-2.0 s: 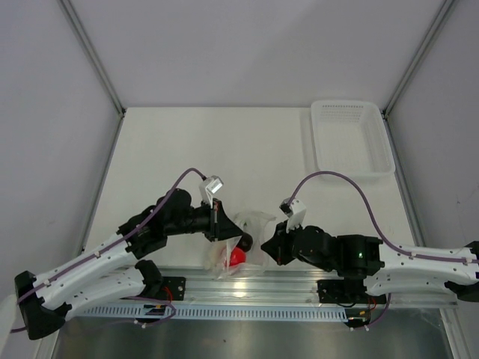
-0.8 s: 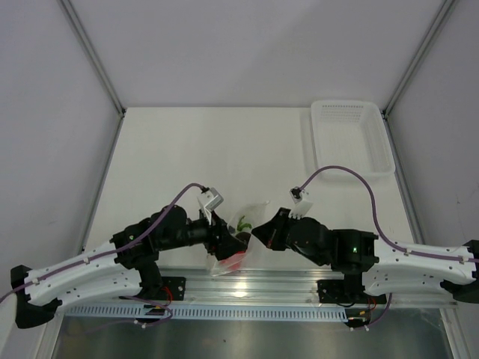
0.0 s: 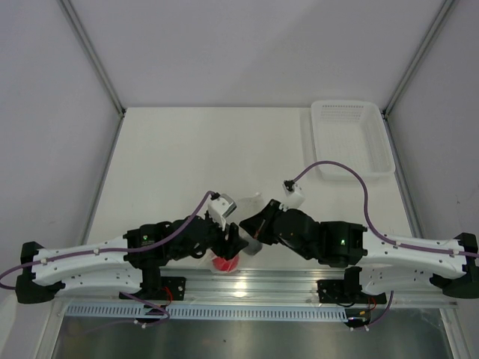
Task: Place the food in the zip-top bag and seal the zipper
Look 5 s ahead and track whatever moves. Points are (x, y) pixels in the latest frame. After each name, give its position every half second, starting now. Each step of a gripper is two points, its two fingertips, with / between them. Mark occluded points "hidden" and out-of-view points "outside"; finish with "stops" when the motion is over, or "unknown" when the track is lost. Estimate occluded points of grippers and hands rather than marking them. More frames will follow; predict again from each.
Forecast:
clear zip-top bag: (237, 234) (240, 235) (245, 239) (250, 251) (252, 258) (260, 246) (265, 233) (266, 234) (266, 241) (264, 246) (261, 249)
red tomato: (225, 259) (224, 258) (223, 262) (225, 273) (227, 279) (239, 261) (244, 241) (245, 240) (244, 249) (249, 256) (247, 258)
dark round fruit: (251, 245) (252, 246) (255, 253) (258, 268) (261, 276) (267, 259) (266, 242) (264, 242) (263, 251) (270, 255) (268, 257)
white radish with green leaves: hidden (246, 242) (252, 247) (259, 259) (263, 268) (271, 251) (275, 240) (277, 241) (277, 247) stops
robot's left gripper: (235, 230)/(248, 242) (236, 235)/(236, 235) (232, 239)/(232, 239) (234, 253)/(234, 253) (237, 261)/(237, 261) (233, 246)/(238, 254) (227, 215)/(237, 225) (256, 218)/(258, 222) (253, 214)/(262, 234) (256, 231)/(256, 231) (253, 234)/(253, 234)
robot's right gripper: (242, 222)/(242, 222) (241, 218)/(255, 221) (283, 217)/(297, 210) (265, 232)/(274, 217) (265, 245)/(265, 232) (264, 228)/(264, 228) (261, 218)/(261, 218) (259, 224)/(259, 224) (259, 226)/(259, 226) (261, 232)/(261, 232) (259, 233)/(260, 230)

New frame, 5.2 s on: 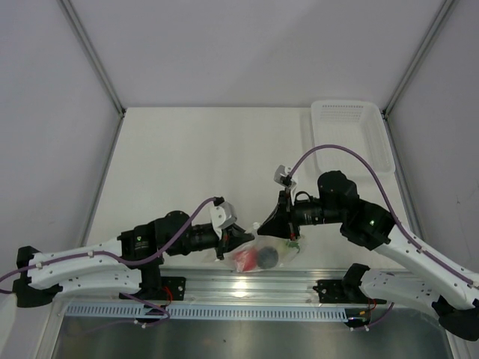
clear zip-top bag: (260, 250) (263, 252) (264, 254) (260, 255) (256, 257) (260, 255) (264, 252) (260, 250) (255, 249) (240, 254) (241, 259)
red tomato: (245, 259) (247, 259) (247, 262) (244, 265) (239, 267) (247, 266) (255, 264) (253, 262) (245, 264) (223, 268) (224, 268)
dark round fruit: (267, 257) (269, 260) (269, 264) (265, 267) (261, 267) (269, 265) (276, 262) (275, 257) (269, 257) (247, 260) (249, 264)
white radish with green leaves: (275, 248) (279, 252) (280, 257) (277, 259) (272, 258) (279, 255) (285, 252) (282, 247) (274, 245) (252, 252) (256, 257)
robot's left gripper: (254, 236)/(254, 236) (240, 219)/(245, 230) (256, 224)/(260, 239) (258, 227)/(260, 237) (259, 233)/(259, 233) (258, 233)/(258, 233) (256, 231)/(256, 231) (251, 234)/(251, 234) (246, 238)/(246, 238) (242, 245)/(242, 245) (245, 248)/(245, 248)
robot's right gripper: (257, 231)/(257, 231) (261, 231)/(261, 231) (259, 234)/(259, 234) (256, 236)/(256, 236) (256, 238)/(256, 238) (257, 233)/(257, 233) (258, 227)/(258, 227) (261, 219)/(261, 219) (267, 212)/(267, 212) (271, 206)/(271, 206) (265, 230)/(265, 220)

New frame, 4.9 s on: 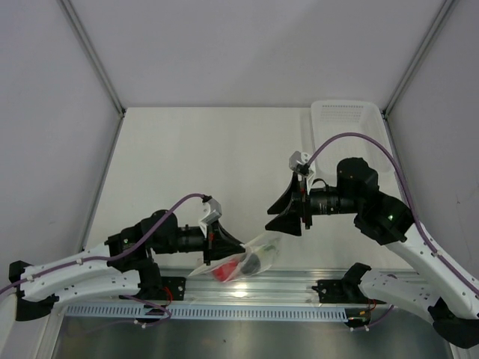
clear zip-top bag: (241, 258) (240, 261) (242, 263) (242, 263) (248, 260) (258, 255) (266, 251) (263, 253) (258, 248) (250, 244) (241, 216)
red tomato: (225, 268) (223, 268) (222, 268) (223, 268) (228, 269) (236, 269) (243, 262) (241, 263) (237, 257) (231, 258) (225, 233)
dark round fruit: (249, 264) (249, 267) (248, 269) (249, 269) (254, 269) (263, 269) (269, 264) (266, 267) (261, 263) (257, 261) (247, 231)
white radish with green leaves: (256, 257) (257, 260) (258, 263) (259, 263) (262, 262) (266, 259) (273, 253) (273, 260) (267, 256) (262, 252) (252, 245)
robot's left gripper: (245, 247)/(245, 247) (245, 251)/(245, 251) (245, 253)/(245, 253) (246, 255)/(246, 255) (245, 252)/(245, 252) (240, 247)/(240, 247) (233, 248)/(233, 248) (221, 243)/(221, 243) (212, 239)/(212, 239) (189, 220)/(209, 229) (180, 216)/(200, 223)
robot's right gripper: (265, 226)/(267, 212) (261, 246)/(260, 236) (253, 253)/(252, 244) (250, 249)/(250, 246) (251, 245)/(251, 245) (269, 224)/(269, 224) (282, 222)/(282, 222) (283, 225)/(283, 225) (280, 225)/(280, 225) (264, 219)/(264, 219) (255, 177)/(255, 177)

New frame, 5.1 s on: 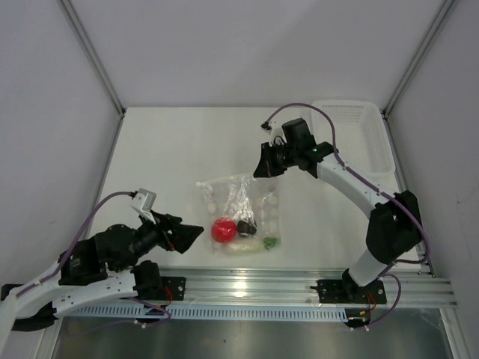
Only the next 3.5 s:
clear zip-top bag: (240, 213) (239, 180) (240, 174) (242, 172) stops
red tomato: (224, 230) (221, 191) (221, 179) (221, 171) stops
dark round fruit: (246, 227) (243, 191) (240, 183) (238, 179) stops
white radish with green leaves: (251, 245) (243, 208) (236, 198) (229, 193) (226, 190) stops
robot's left gripper: (182, 218)/(202, 226) (185, 221)/(202, 231) (189, 222)/(205, 233) (193, 223)/(208, 234) (194, 224)/(210, 234) (204, 213)/(225, 223) (196, 186)/(217, 190) (192, 199)/(208, 205)
robot's right gripper: (255, 175)/(255, 175) (254, 145)/(254, 145) (271, 143)/(271, 143) (271, 159)/(271, 159) (268, 148)/(279, 151) (265, 146)/(289, 145) (283, 199)/(307, 193) (293, 211)/(314, 207)

